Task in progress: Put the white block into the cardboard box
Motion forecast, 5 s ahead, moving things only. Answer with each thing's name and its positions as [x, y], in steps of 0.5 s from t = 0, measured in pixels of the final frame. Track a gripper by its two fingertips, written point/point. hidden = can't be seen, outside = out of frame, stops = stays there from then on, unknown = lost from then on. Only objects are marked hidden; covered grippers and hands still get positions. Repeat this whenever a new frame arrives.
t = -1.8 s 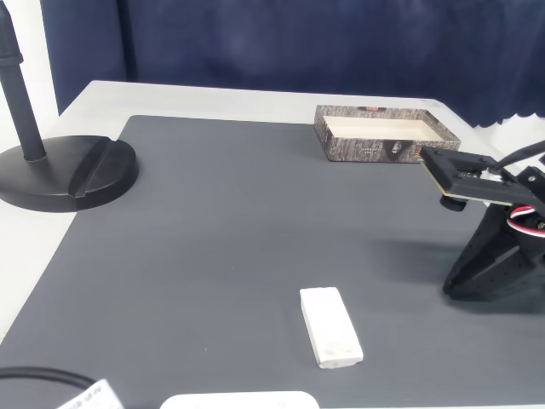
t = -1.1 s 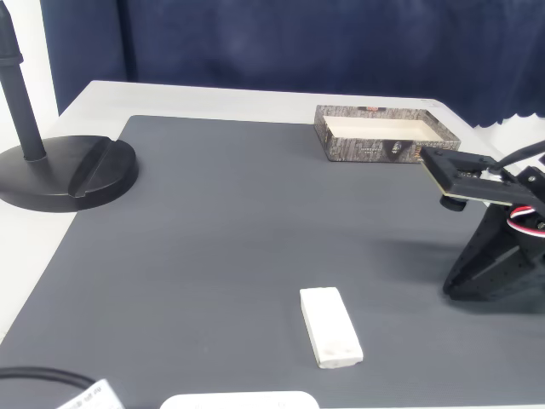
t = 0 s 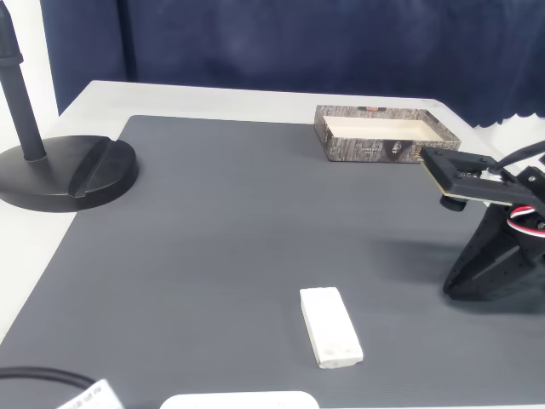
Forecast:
black robot gripper: [445, 291]/[450, 297] [445, 291]/[450, 297] [445, 291]/[450, 297] [445, 291]/[450, 297] [445, 291]/[450, 297] [445, 291]/[450, 297] [445, 291]/[450, 297] [451, 287]/[457, 293] [462, 281]/[468, 287] [433, 267]/[438, 274] [394, 251]/[399, 259]

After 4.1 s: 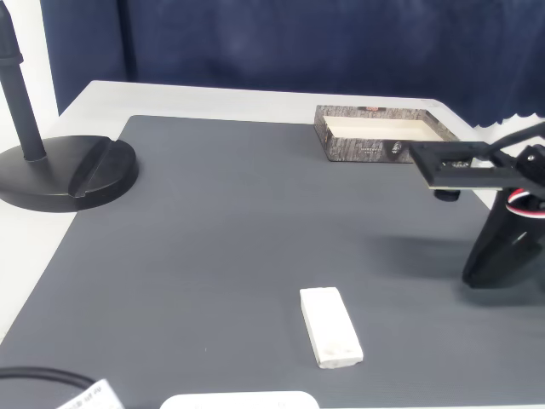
black robot gripper: [464, 279]/[470, 285] [425, 264]/[430, 271] [386, 248]/[391, 256] [352, 265]/[356, 272] [332, 278]/[335, 285] [331, 286]/[335, 293] [331, 292]/[338, 297] [332, 296]/[345, 299] [330, 297]/[360, 299] [329, 298]/[375, 300] [326, 298]/[386, 299]

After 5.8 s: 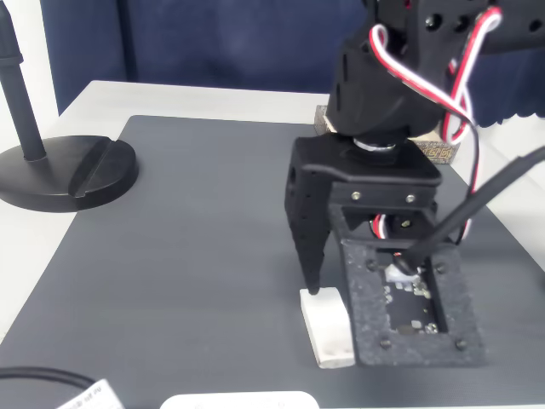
white block: [330, 327] [330, 327] [330, 327] [331, 327] [331, 327] hidden hidden hidden [380, 192] [383, 176] [390, 149]
black robot gripper: [313, 293]/[376, 295] [309, 307]/[372, 308] [305, 320]/[368, 320] [303, 326]/[362, 326] [303, 327]/[356, 326] [307, 326]/[354, 325] [310, 325]/[353, 325] [331, 270]/[373, 275] [352, 216]/[393, 225] [368, 178]/[401, 189] [382, 150]/[401, 161]

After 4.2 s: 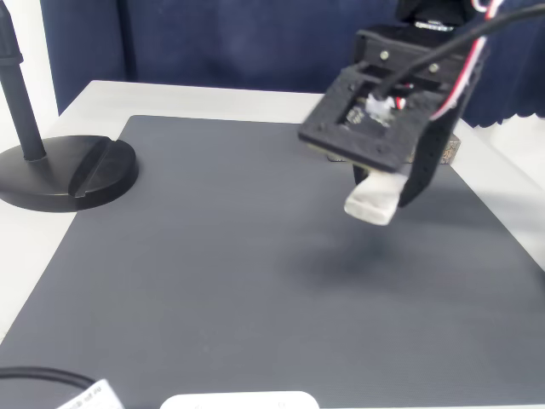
white block: [380, 192] [386, 165] [392, 139] [395, 117] [388, 111] [382, 113] [377, 125] [373, 135] stops
black robot gripper: [360, 194]/[401, 205] [374, 167]/[401, 178] [388, 139]/[401, 150] [397, 116]/[400, 127] [390, 112]/[393, 122] [383, 113]/[386, 123] [378, 123]/[381, 134] [373, 131]/[378, 142] [372, 129]/[380, 143] [372, 128]/[382, 144] [374, 116]/[387, 137]

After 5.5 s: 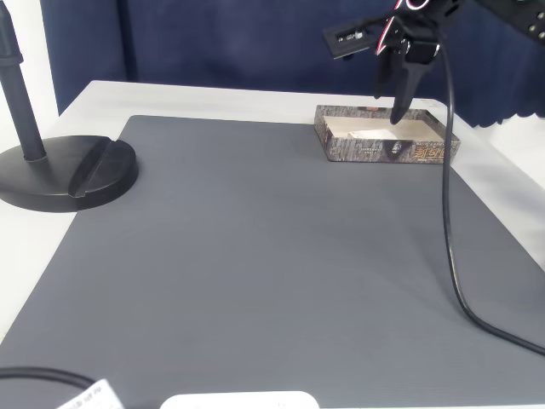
black robot gripper: [377, 98]/[393, 124] [372, 88]/[375, 96] [402, 145]/[406, 153] [431, 202]/[438, 209] [461, 259]/[470, 266] [452, 275]/[461, 282] [444, 291]/[451, 298] stops

